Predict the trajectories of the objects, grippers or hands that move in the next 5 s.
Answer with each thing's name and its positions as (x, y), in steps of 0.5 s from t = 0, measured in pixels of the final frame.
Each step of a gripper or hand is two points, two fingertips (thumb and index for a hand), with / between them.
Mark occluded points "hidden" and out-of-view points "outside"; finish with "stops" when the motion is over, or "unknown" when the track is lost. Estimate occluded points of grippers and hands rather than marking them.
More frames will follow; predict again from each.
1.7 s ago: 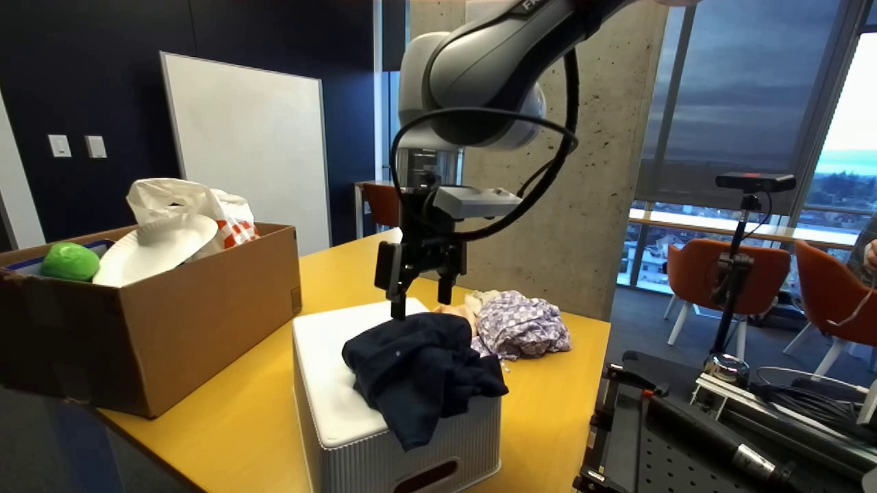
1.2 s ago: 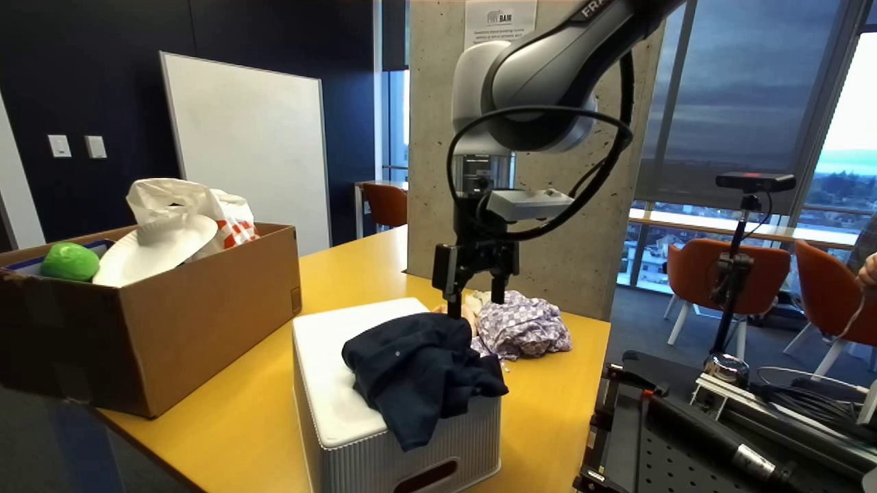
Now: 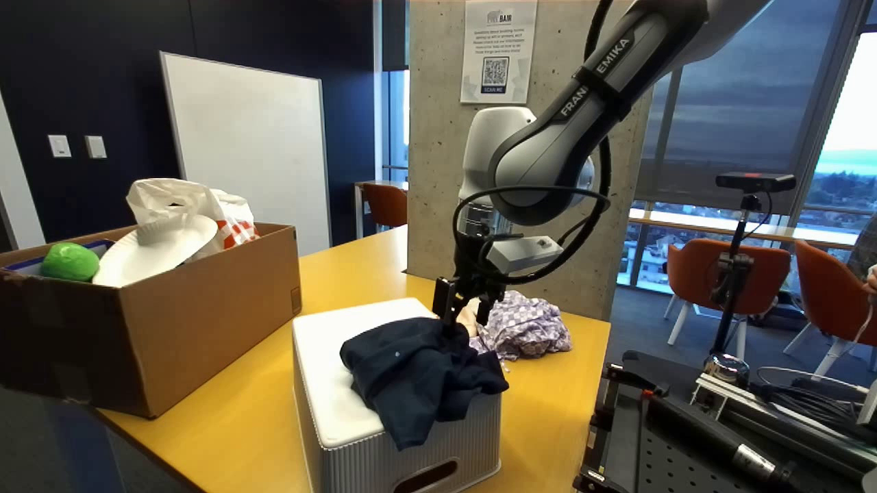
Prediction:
navy blue cloth: (418, 373) (422, 369) (426, 365) (421, 376) (421, 373) (447, 332) (478, 286) (462, 278) (424, 289) (384, 315) (375, 338)
white VR controller: hidden hidden hidden hidden (858, 271) (851, 268) (842, 264) (858, 264) (873, 264) hidden (865, 249)
human hand: (874, 275)/(869, 285) (874, 264)/(868, 273) (873, 253)/(868, 262) (872, 256)/(867, 266) (843, 261)/(824, 278) (830, 258)/(808, 275) (819, 253)/(797, 270) (845, 254)/(830, 268) (871, 259)/(863, 270) (873, 262)/(867, 272) (857, 248)/(844, 259)
gripper: (480, 323)/(449, 336) (466, 330)/(455, 335) (459, 320)/(455, 321) (447, 324)/(444, 325) (440, 309)/(437, 311) (450, 237)/(447, 238) (491, 193)/(488, 194) (474, 204)/(471, 205) (383, 220)/(379, 222) (316, 236)/(302, 243) (349, 228)/(311, 248)

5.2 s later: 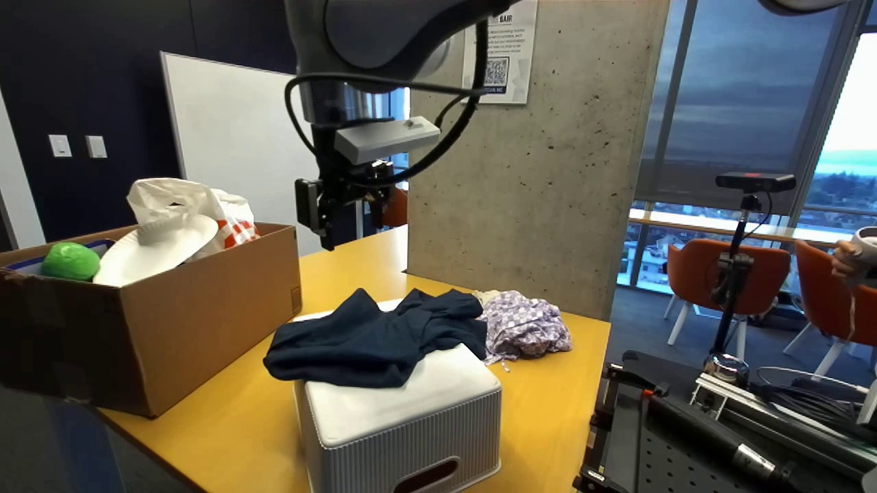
white VR controller: (865, 249) (854, 273) (854, 287) (858, 294) (858, 298) (858, 302) (854, 300) (843, 289) (833, 278) (853, 276) hidden
human hand: (848, 244)/(832, 255) (834, 270)/(821, 280) (832, 284)/(819, 294) (836, 290)/(823, 301) (838, 294)/(825, 304) (839, 298)/(827, 306) (835, 295)/(822, 305) (823, 283)/(808, 297) (810, 272)/(794, 290) (842, 269)/(830, 285) outside
gripper: (377, 227)/(333, 247) (437, 249)/(402, 251) (448, 283)/(423, 282) (442, 306)/(418, 308) (429, 307)/(405, 310) (412, 313)/(388, 318) (403, 321)/(390, 323) (401, 315)/(400, 315) (424, 277)/(423, 277) (421, 248)/(420, 248) (331, 255)/(329, 255)

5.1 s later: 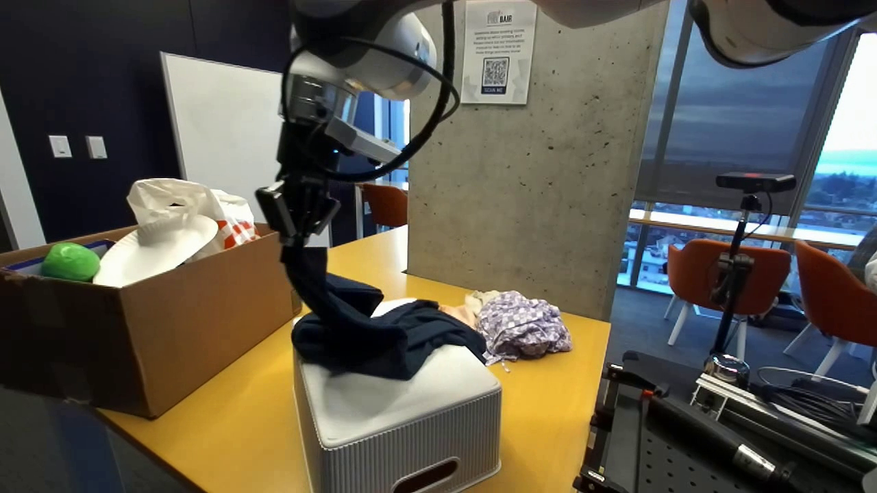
navy blue cloth: (374, 327) (325, 338) (311, 363) (341, 383) (351, 399) (351, 407) stops
white VR controller: hidden hidden hidden hidden hidden (863, 252) (855, 270) (852, 285) (852, 298) (853, 309) (857, 301)
human hand: outside outside outside outside outside (848, 245)/(830, 257) (836, 261)/(822, 278) (833, 274)/(820, 293) (833, 286)/(821, 305) (833, 297)/(822, 316) (838, 291)/(826, 309)
gripper: (295, 263)/(293, 263) (190, 309)/(187, 310) (152, 394)/(148, 396) (190, 432)/(187, 434) (342, 356)/(321, 368) (431, 266)/(405, 269) (460, 238)/(430, 236) (463, 261)/(426, 256) (465, 286)/(428, 278) (454, 307)/(417, 299) (433, 315)/(407, 310)

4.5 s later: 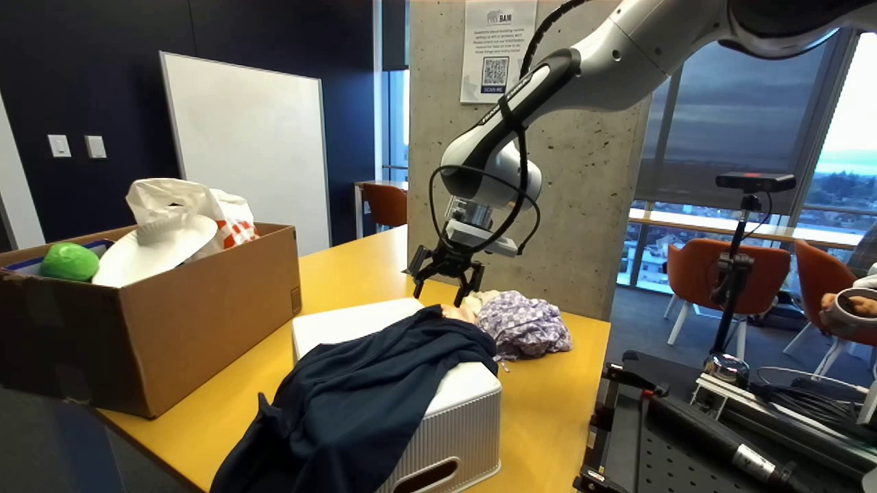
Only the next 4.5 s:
white VR controller: (852, 310) (857, 301) (862, 293) (841, 301) (826, 323) (824, 332) (819, 335) (818, 311) (855, 262) hidden
human hand: (833, 297)/(822, 316) (838, 292)/(826, 310) (843, 286)/(829, 303) (820, 290)/(802, 308) (801, 311)/(781, 329) (797, 320)/(776, 339) (794, 320)/(771, 339) (793, 297)/(768, 320) (836, 255)/(821, 277) (871, 224)/(863, 241)
gripper: (455, 306)/(418, 299) (434, 315)/(407, 309) (419, 316)/(412, 314) (408, 300)/(407, 300) (387, 266)/(386, 266) (372, 265)/(371, 264) (347, 260)/(346, 260) (346, 250)/(335, 249) (359, 229)/(325, 227) (367, 209)/(320, 205)

